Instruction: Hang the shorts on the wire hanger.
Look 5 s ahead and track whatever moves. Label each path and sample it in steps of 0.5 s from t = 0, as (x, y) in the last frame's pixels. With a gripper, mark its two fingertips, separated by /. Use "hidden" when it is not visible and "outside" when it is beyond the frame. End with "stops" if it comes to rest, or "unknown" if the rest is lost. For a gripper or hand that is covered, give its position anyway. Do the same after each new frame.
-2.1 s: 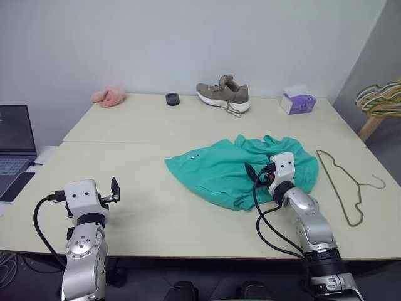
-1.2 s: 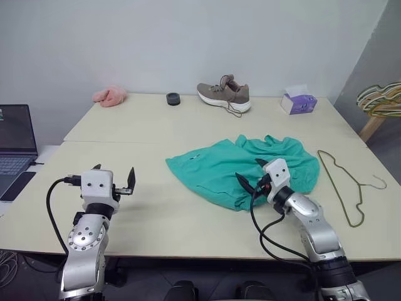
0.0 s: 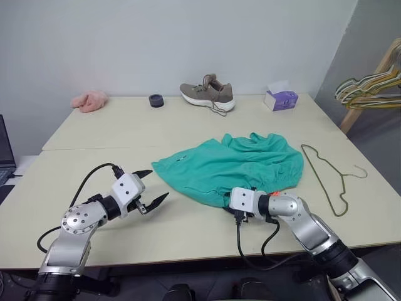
teal shorts: (232, 169) (230, 164) (226, 165) (221, 167) (222, 170) (224, 173) (227, 179) (226, 174) (226, 168) (224, 171) (230, 167)
olive green wire hanger: (332, 177) (325, 174) (314, 170) (309, 169) (311, 169) stops
left gripper: (153, 171)/(169, 193) (158, 167)/(172, 190) (167, 173)/(175, 193) (169, 187)/(170, 192) (164, 192)/(165, 197) (164, 189)/(167, 203) (165, 182)/(172, 208) (163, 182)/(170, 209) (161, 182)/(168, 209) (165, 178)/(170, 197) (168, 168)/(169, 173)
right gripper: (223, 208)/(225, 194) (231, 192)/(232, 189) (233, 188)/(234, 184) (237, 186)/(237, 182) (240, 194)/(241, 190) (243, 200)/(243, 193) (247, 210)/(246, 190) (245, 201)/(245, 187) (243, 192)/(243, 184) (244, 196)/(244, 189) (254, 168)/(255, 163)

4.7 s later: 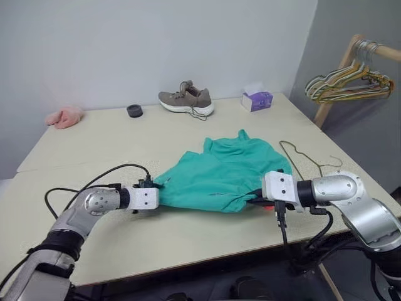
teal shorts: (222, 175) (236, 162) (216, 167) (197, 173) (195, 194) (196, 202) (194, 209) (187, 214) stops
olive green wire hanger: (311, 171) (316, 171) (314, 169) (313, 168) (318, 171) (319, 171) (319, 171) (309, 168) (308, 167) (293, 156) (247, 151)
left gripper: (165, 186)/(168, 194) (169, 156)/(170, 159) (157, 183)/(158, 187) (144, 210)/(145, 214) (144, 239)/(148, 251) (153, 240)/(146, 262) (184, 181)/(187, 209) (198, 160)/(206, 189) (197, 159)/(205, 187) (182, 148)/(193, 172) (172, 157)/(182, 176)
right gripper: (246, 201)/(247, 194) (259, 145)/(260, 142) (245, 163)/(245, 159) (231, 180)/(230, 176) (245, 216)/(241, 208) (259, 219)/(250, 196) (281, 175)/(294, 161) (305, 178)/(323, 171) (312, 185)/(322, 181) (305, 175)/(308, 172) (272, 157)/(274, 154)

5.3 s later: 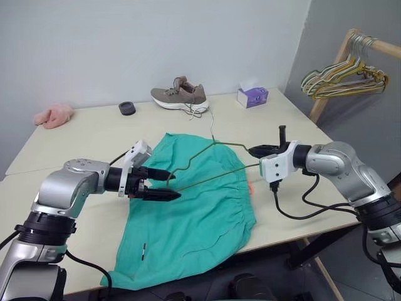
olive green wire hanger: (217, 157) (210, 160) (206, 163) (212, 166) (217, 172) (218, 176) (253, 179) (297, 182) (280, 187) (263, 187) (251, 174)
left gripper: (176, 177)/(182, 195) (178, 190)/(182, 202) (178, 199)/(180, 203) (180, 195)/(181, 199) (180, 191)/(180, 195) (181, 190)/(182, 198) (163, 171)/(168, 181) (160, 169)/(170, 189) (159, 167)/(170, 188) (155, 166)/(167, 186) (155, 164)/(167, 186)
right gripper: (249, 152)/(248, 149) (241, 156)/(240, 150) (236, 160)/(234, 150) (240, 180)/(240, 163) (247, 203)/(248, 186) (247, 202)/(248, 198) (271, 214)/(272, 211) (308, 221)/(308, 219) (298, 222)/(298, 220) (287, 218)/(288, 216) (265, 209)/(265, 206)

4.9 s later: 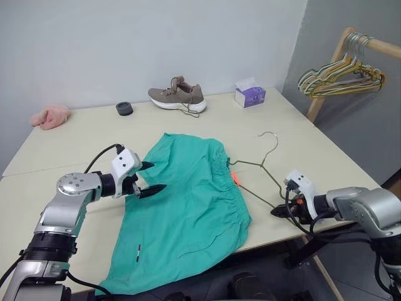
teal shorts: (179, 215) (177, 210) (175, 203) (175, 207) (174, 211) (175, 213) (174, 213) (176, 213) (183, 214) (189, 215) (190, 215)
olive green wire hanger: (253, 179) (241, 157) (216, 153) (209, 160) (203, 166) (207, 172) (203, 156) (203, 152) (203, 158) (202, 163) (200, 161)
left gripper: (155, 164)/(167, 186) (157, 165)/(169, 185) (148, 125)/(165, 145) (160, 148)/(169, 162) (169, 171)/(173, 177) (174, 183)/(175, 186) (170, 178)/(171, 180) (170, 178)/(171, 180) (166, 183)/(167, 185) (162, 188)/(163, 190) (162, 185)/(163, 187)
right gripper: (270, 213)/(271, 211) (243, 191)/(244, 189) (238, 184)/(239, 181) (238, 182)/(239, 179) (238, 180)/(238, 177) (248, 186)/(249, 177) (253, 205)/(262, 182) (224, 203)/(237, 188) (234, 192)/(241, 182) (243, 180)/(245, 177) (244, 181)/(246, 179)

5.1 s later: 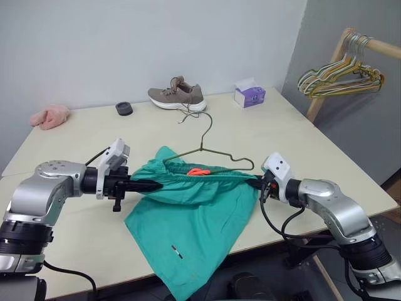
teal shorts: (190, 215) (188, 218) (187, 220) (187, 222) (190, 224) (193, 223) (193, 221) (194, 221) (197, 219) (217, 217) (284, 209)
olive green wire hanger: (200, 160) (202, 162) (204, 168) (198, 174) (199, 186) (202, 186) (203, 183) (204, 182) (210, 180) (243, 177) (312, 181)
left gripper: (162, 184)/(163, 186) (162, 184)/(164, 186) (163, 191)/(164, 193) (155, 195)/(157, 197) (152, 204)/(154, 206) (155, 204)/(156, 206) (161, 202)/(162, 204) (166, 197)/(167, 200) (166, 185)/(169, 191) (159, 162)/(169, 176) (211, 153)/(220, 173)
right gripper: (244, 182)/(246, 179) (243, 184)/(244, 182) (244, 187)/(245, 185) (242, 188)/(244, 186) (250, 192)/(252, 187) (242, 193)/(244, 181) (234, 198)/(239, 177) (232, 198)/(237, 183) (233, 195)/(235, 192) (259, 199)/(260, 197) (314, 206)/(316, 203)

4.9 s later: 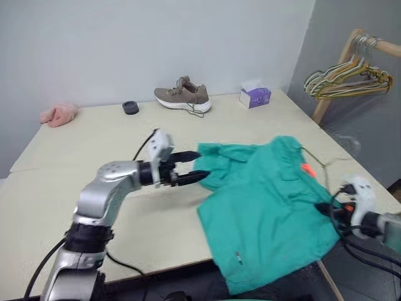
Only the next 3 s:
teal shorts: (266, 211) (354, 201) (390, 179) (387, 188) (387, 189) (393, 204) (393, 216)
left gripper: (202, 154)/(211, 172) (247, 148)/(259, 174) (261, 123)/(278, 149) (274, 121)/(291, 150) (296, 125)/(309, 159) (298, 129)/(310, 164) (288, 134)/(299, 166)

